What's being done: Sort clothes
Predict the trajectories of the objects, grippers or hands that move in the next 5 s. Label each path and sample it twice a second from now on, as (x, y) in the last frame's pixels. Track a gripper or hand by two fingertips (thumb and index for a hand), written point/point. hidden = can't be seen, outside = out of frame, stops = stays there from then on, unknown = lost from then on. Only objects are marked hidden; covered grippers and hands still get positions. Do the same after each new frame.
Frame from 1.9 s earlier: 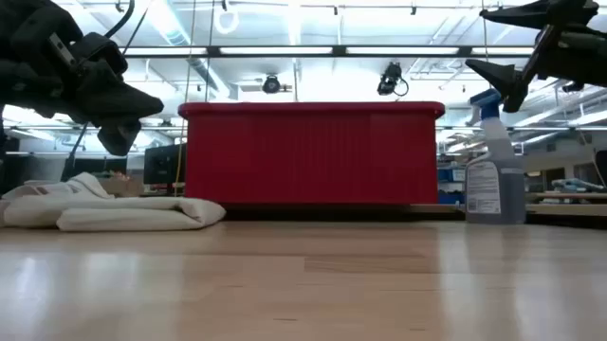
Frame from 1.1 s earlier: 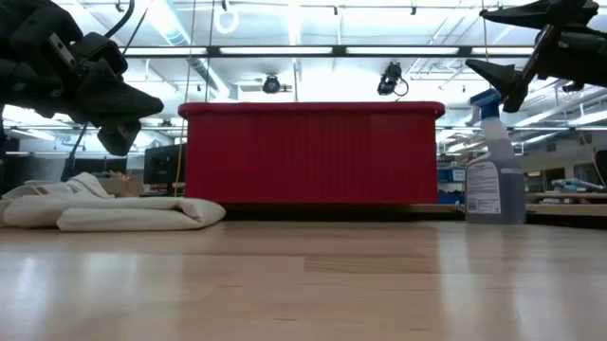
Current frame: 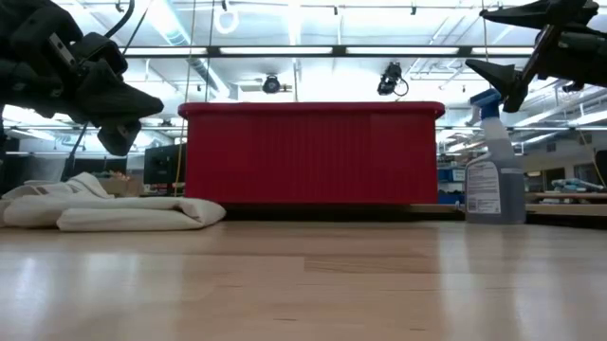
left gripper: (162, 107)/(157, 100) (162, 107)/(157, 100) (162, 107)/(157, 100) (162, 107)/(157, 100) (162, 107)/(157, 100) (162, 107)/(157, 100) (162, 107)/(157, 100) (162, 107)/(157, 100) (162, 107)/(157, 100) (162, 107)/(157, 100) (163, 82)/(159, 76)

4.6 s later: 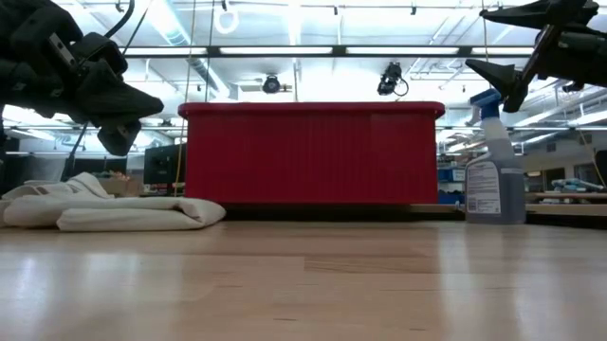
left gripper: (162, 107)/(157, 100) (164, 76)/(159, 70) (165, 45)/(161, 40) (166, 23)/(163, 19) (164, 37)/(162, 33) (159, 23)/(157, 19) (185, 37)/(183, 33) (184, 51)/(182, 46) stops
right gripper: (466, 62)/(480, 13) (468, 61)/(480, 13) (470, 60)/(480, 13) (476, 60)/(484, 15) (492, 65)/(503, 22) (489, 74)/(496, 32) (459, 65)/(461, 24) (425, 52)/(417, 13) (408, 60)/(399, 23) (401, 71)/(393, 35) (400, 70)/(393, 34)

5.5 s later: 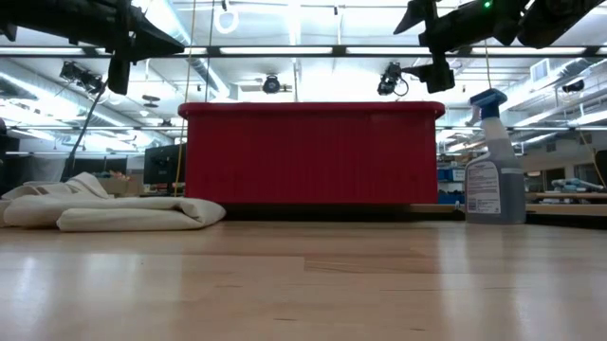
left gripper: (184, 51)/(182, 46) (184, 51)/(182, 46) (184, 51)/(182, 46) (191, 44)/(189, 39) (199, 37)/(197, 33) (206, 29)/(204, 26) (231, 66)/(233, 60) (255, 102)/(263, 95) (272, 134)/(284, 126) (264, 136)/(276, 128) (269, 125)/(283, 116)
right gripper: (400, 70)/(393, 34) (398, 71)/(389, 36) (373, 42)/(362, 9) (361, 47)/(350, 19) (349, 53)/(337, 29) (337, 59)/(324, 40) (344, 83)/(331, 66) (352, 107)/(338, 93) (358, 133)/(344, 120) (373, 141)/(359, 131) (362, 132)/(350, 119)

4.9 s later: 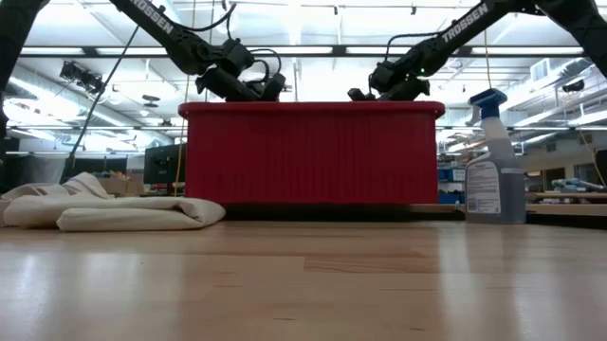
left gripper: (267, 126)/(282, 117) (274, 120)/(287, 110) (277, 116)/(288, 106) (278, 114)/(288, 104) (284, 114)/(294, 105) (293, 115)/(304, 107) (302, 117)/(314, 109) (315, 127)/(325, 120) (305, 136)/(314, 132) (297, 130)/(303, 126) (289, 123)/(293, 120)
right gripper: (360, 131)/(348, 117) (369, 135)/(356, 126) (386, 142)/(372, 136) (385, 145)/(371, 136) (372, 141)/(361, 128) (362, 133)/(354, 119) (352, 126)/(347, 110) (346, 120)/(342, 106) (343, 111)/(341, 106) (340, 103)/(338, 99) (341, 95)/(340, 91)

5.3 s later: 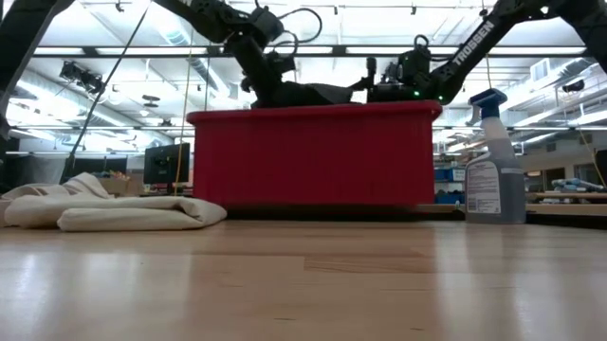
dark gray pants: (303, 124) (290, 109) (297, 81) (304, 56) (306, 36) (301, 25) (303, 40) (303, 83) (304, 123) (296, 131) (256, 173)
left gripper: (283, 117)/(286, 115) (278, 96)/(282, 93) (280, 63)/(284, 61) (283, 33)/(287, 30) (283, 14)/(287, 11) (271, 3)/(275, 2) (260, 11)/(265, 9) (260, 53)/(266, 51) (260, 93)/(266, 91) (214, 86)/(237, 94) (68, 65)/(152, 108)
right gripper: (347, 90)/(346, 86) (351, 71)/(353, 50) (338, 36)/(336, 22) (333, 31)/(331, 19) (322, 30)/(321, 22) (325, 31)/(324, 25) (342, 36)/(339, 31) (361, 63)/(357, 58) (379, 90)/(373, 86) (407, 111)/(399, 107) (472, 151)/(463, 150)

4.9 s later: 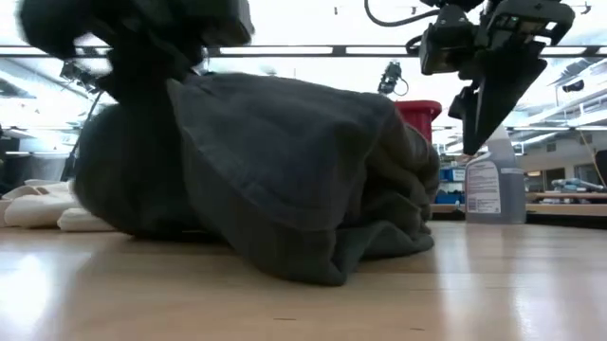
dark gray pants: (260, 171) (242, 177) stops
left gripper: (66, 58)/(152, 109) (72, 95)/(152, 104) (221, 64)/(211, 19) (264, 61)/(282, 45) (267, 86)/(285, 72) (269, 112)/(288, 99) (272, 137)/(291, 126) (272, 144)/(288, 134) stops
right gripper: (473, 154)/(465, 152) (467, 139)/(458, 139) (359, 40)/(351, 20) (352, 30)/(342, 16) (354, 66)/(343, 53) (356, 102)/(344, 90) (358, 138)/(344, 127) (361, 148)/(347, 137) (356, 147)/(342, 137) (350, 146)/(337, 136) (346, 145)/(334, 135)
hand on the left: outside outside outside outside outside outside (51, 72)/(30, 34) (19, 99)/(6, 63) (26, 95)/(12, 58) (32, 91)/(17, 54) (36, 88)/(21, 51)
hand on the right: outside outside outside outside outside outside (544, 70)/(503, 5) (565, 119)/(487, 63) (531, 99)/(466, 48) (497, 79)/(444, 33) (477, 66)/(432, 24)

